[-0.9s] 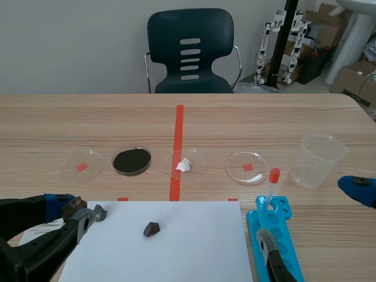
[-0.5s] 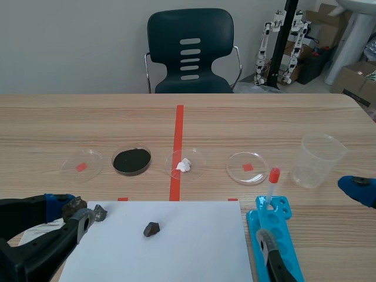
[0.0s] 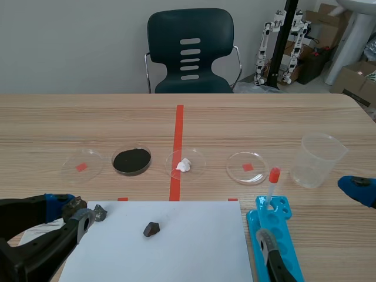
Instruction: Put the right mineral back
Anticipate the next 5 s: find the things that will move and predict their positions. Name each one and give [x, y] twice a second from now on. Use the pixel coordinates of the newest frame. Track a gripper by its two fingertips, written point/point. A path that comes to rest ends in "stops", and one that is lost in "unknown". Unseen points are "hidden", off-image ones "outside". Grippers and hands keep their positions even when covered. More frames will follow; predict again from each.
dark brown mineral rock: [75, 209] [125, 205] [175, 201] [214, 198] [217, 208] [220, 217] [221, 220] stops
robot's left gripper: [74, 205]/[82, 211] [91, 195]/[100, 202] [176, 205]/[182, 212] [212, 196]/[218, 201] [208, 199]/[213, 203] [221, 218]/[226, 223] [217, 214]/[223, 219] [210, 207]/[231, 227] [206, 203]/[236, 232] [207, 202]/[235, 234] [207, 197]/[235, 231]

